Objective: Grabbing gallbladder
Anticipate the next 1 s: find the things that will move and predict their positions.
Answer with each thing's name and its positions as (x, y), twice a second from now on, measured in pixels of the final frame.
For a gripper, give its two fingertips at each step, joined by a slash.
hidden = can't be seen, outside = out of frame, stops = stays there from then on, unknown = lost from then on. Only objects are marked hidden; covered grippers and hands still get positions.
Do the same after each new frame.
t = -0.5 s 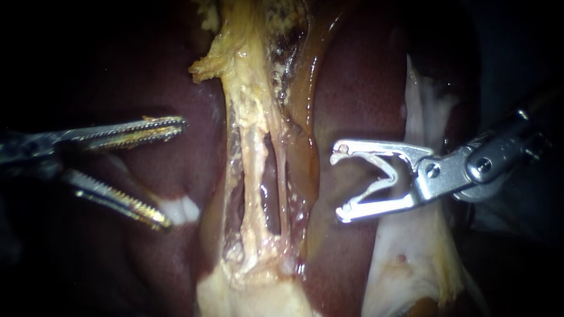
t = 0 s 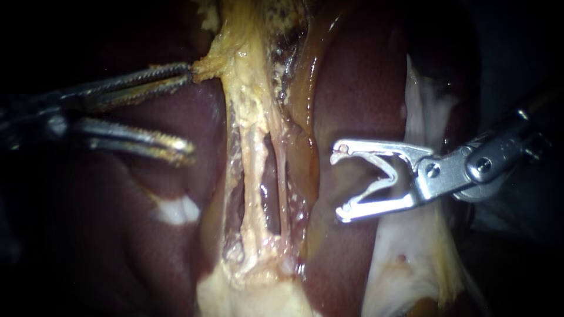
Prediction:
left gripper: (194, 71)/(191, 154) (215, 33)/(226, 88) (241, 55)/(244, 67)

